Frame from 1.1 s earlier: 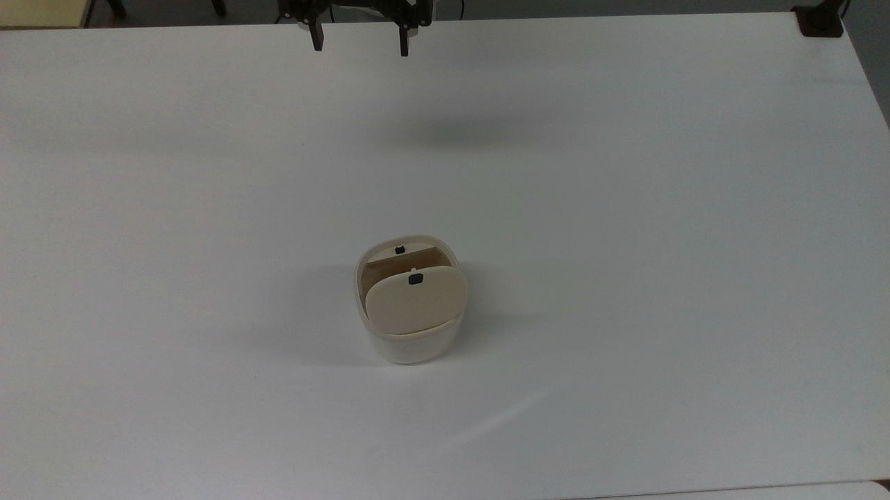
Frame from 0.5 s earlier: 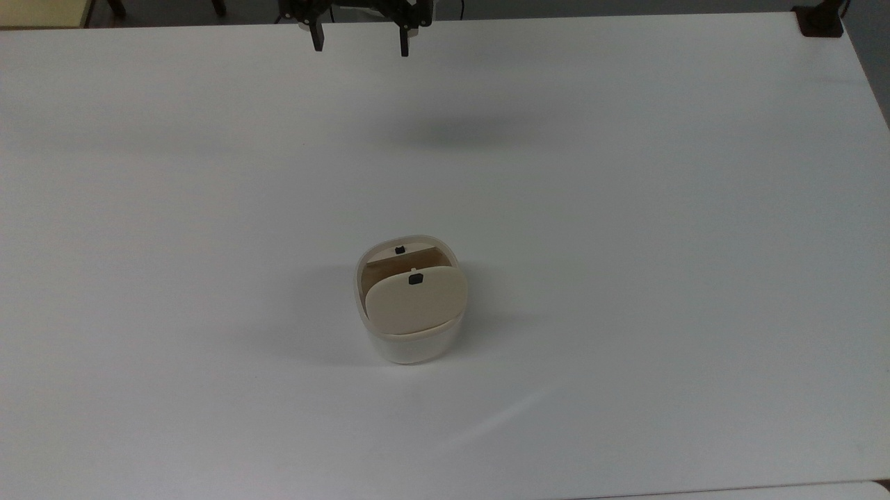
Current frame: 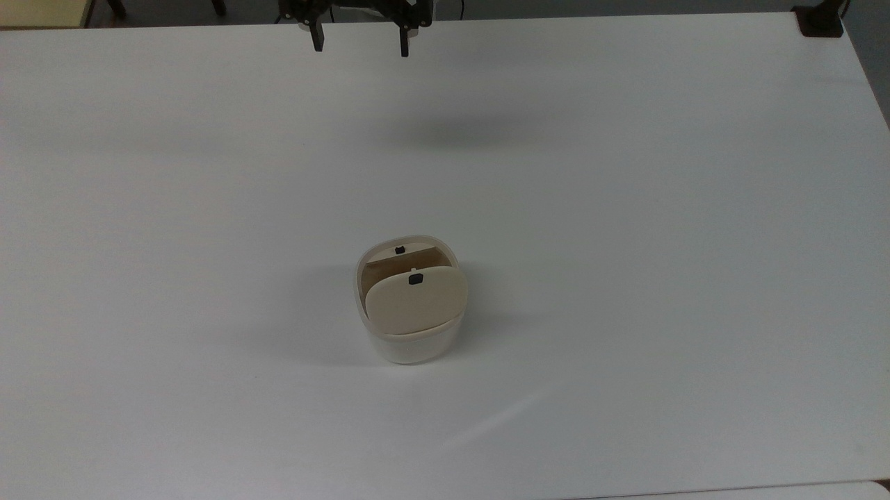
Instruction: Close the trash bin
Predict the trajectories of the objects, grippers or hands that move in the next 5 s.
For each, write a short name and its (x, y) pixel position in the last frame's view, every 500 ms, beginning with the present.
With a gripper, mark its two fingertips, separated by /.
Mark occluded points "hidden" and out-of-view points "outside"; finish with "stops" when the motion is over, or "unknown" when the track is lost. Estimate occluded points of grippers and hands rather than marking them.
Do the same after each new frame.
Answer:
gripper: (324, 48)/(402, 52) (340, 79)/(387, 79) (383, 143)/(384, 143) (405, 225)/(406, 225) (421, 286)/(421, 286) (419, 292)/(419, 292) (412, 293)/(413, 293) (411, 280)/(411, 280) (408, 267)/(409, 268) stops

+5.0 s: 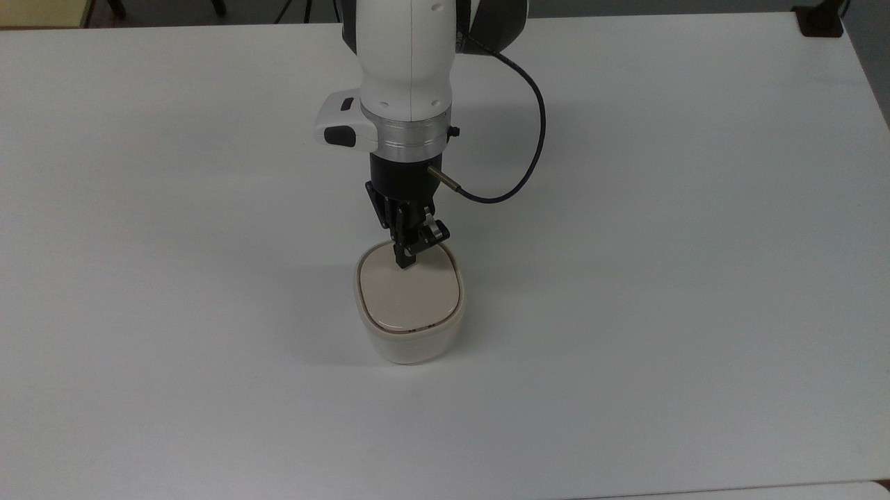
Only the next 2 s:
gripper: (407, 263)/(408, 263) (407, 262)/(408, 263) (381, 220)/(381, 221) (363, 104)/(380, 113) (319, 43)/(388, 67)

